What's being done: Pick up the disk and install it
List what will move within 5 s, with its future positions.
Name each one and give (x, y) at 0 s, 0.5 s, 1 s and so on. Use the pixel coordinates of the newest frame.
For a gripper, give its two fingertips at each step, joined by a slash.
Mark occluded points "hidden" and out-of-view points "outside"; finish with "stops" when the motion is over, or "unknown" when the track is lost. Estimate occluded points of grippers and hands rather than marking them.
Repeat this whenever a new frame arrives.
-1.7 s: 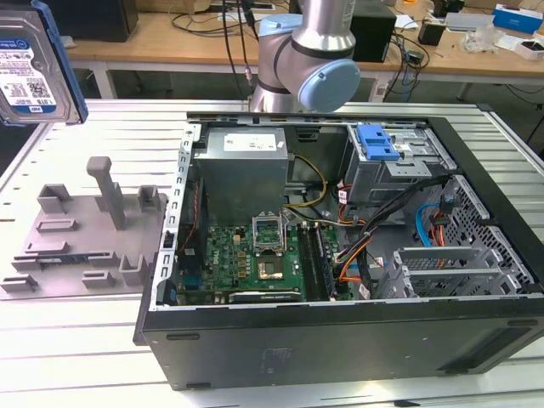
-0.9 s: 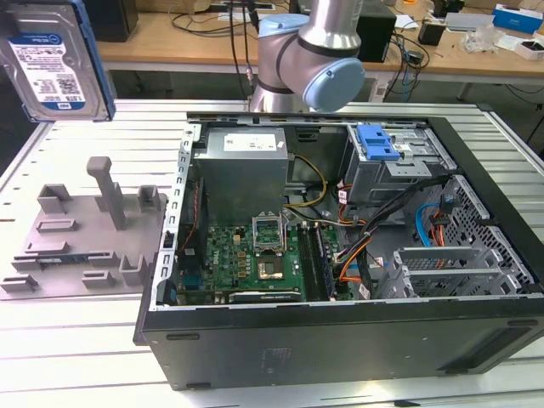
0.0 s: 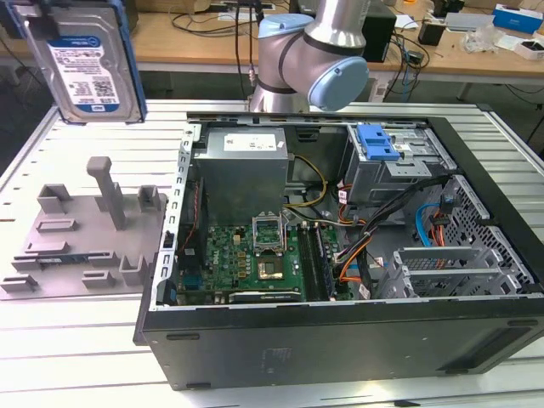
hard disk in blue caddy: (84, 60) (109, 65) (130, 70) (146, 74) (161, 78) (176, 82) (187, 87) (199, 91) (215, 96) (230, 101) (246, 106)
gripper: (58, 28)/(50, 38) (81, 31)/(74, 41) (104, 35)/(98, 45) (120, 39)/(115, 49) (138, 44)/(134, 54) (151, 47)/(147, 58) (161, 51)/(158, 63) (177, 57)/(174, 69) (189, 61)/(187, 73) (205, 66)/(204, 79) (219, 71)/(219, 84)

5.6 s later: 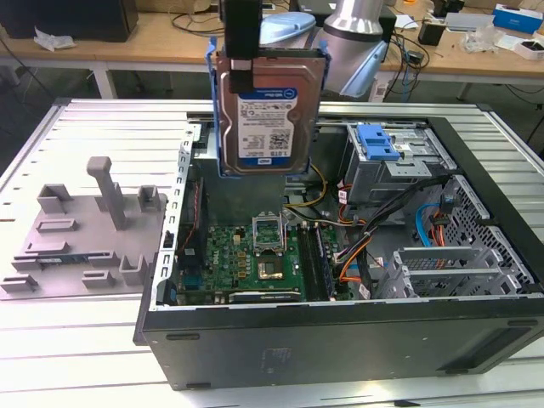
hard disk in blue caddy: (267, 112) (280, 116) (292, 123) (304, 130) (320, 137) (334, 144) (344, 147) (344, 147) (344, 147) (345, 148) (348, 152)
gripper: (239, 77)/(240, 90) (253, 81)/(254, 95) (262, 86)/(265, 101) (276, 93)/(279, 108) (290, 99)/(294, 115) (306, 106)/(311, 123) (316, 110)/(322, 127) (316, 110)/(322, 127) (316, 110)/(322, 127) (316, 110)/(322, 127) (320, 115)/(326, 133)

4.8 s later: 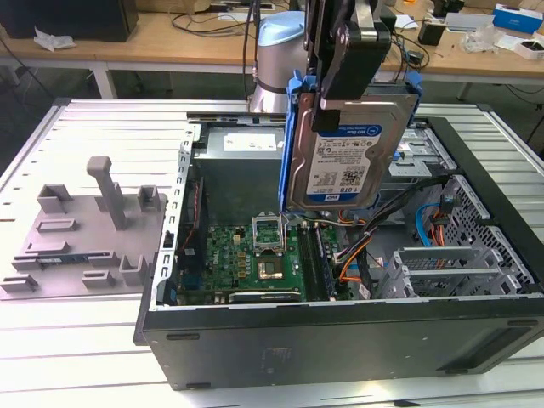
hard disk in blue caddy: (345, 148) (351, 157) (358, 164) (376, 171) (397, 178) (412, 181) (427, 185) (441, 188) (465, 190) (488, 190) (496, 191)
gripper: (318, 112)/(324, 129) (322, 119)/(328, 137) (331, 127)/(338, 146) (356, 133)/(364, 153) (371, 141)/(380, 162) (383, 151)/(393, 173) (395, 154)/(405, 176) (419, 154)/(431, 176) (444, 154)/(457, 176) (471, 154)/(487, 175) (478, 156)/(494, 177)

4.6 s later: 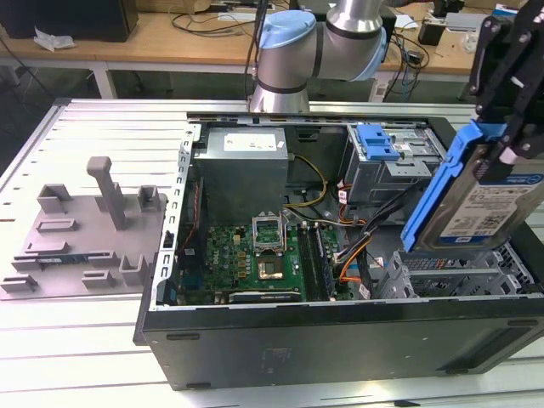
hard disk in blue caddy: (493, 190) (497, 191) (499, 192) (499, 193) (499, 194) (498, 196) (497, 198) (497, 199) (495, 202) (494, 204) (493, 206)
gripper: (474, 154)/(490, 176) (479, 156)/(494, 177) (479, 156)/(494, 177) (479, 157)/(494, 178) (479, 159)/(495, 180) (478, 161)/(493, 182) (477, 162)/(492, 183) (476, 163)/(491, 185) (475, 167)/(489, 188) (474, 169)/(489, 190) (473, 171)/(488, 193)

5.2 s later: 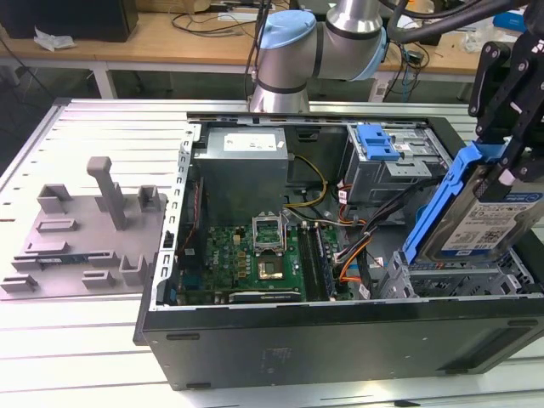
hard disk in blue caddy: (492, 207) (489, 211) (486, 216) (482, 222) (479, 227) (475, 234) (471, 241) (456, 258) (436, 282) stops
gripper: (473, 173)/(487, 194) (471, 177)/(485, 198) (468, 182)/(482, 204) (465, 188)/(478, 210) (462, 195)/(475, 216) (459, 203)/(471, 225) (456, 211)/(469, 233) (454, 207)/(472, 239) (451, 195)/(480, 247) stops

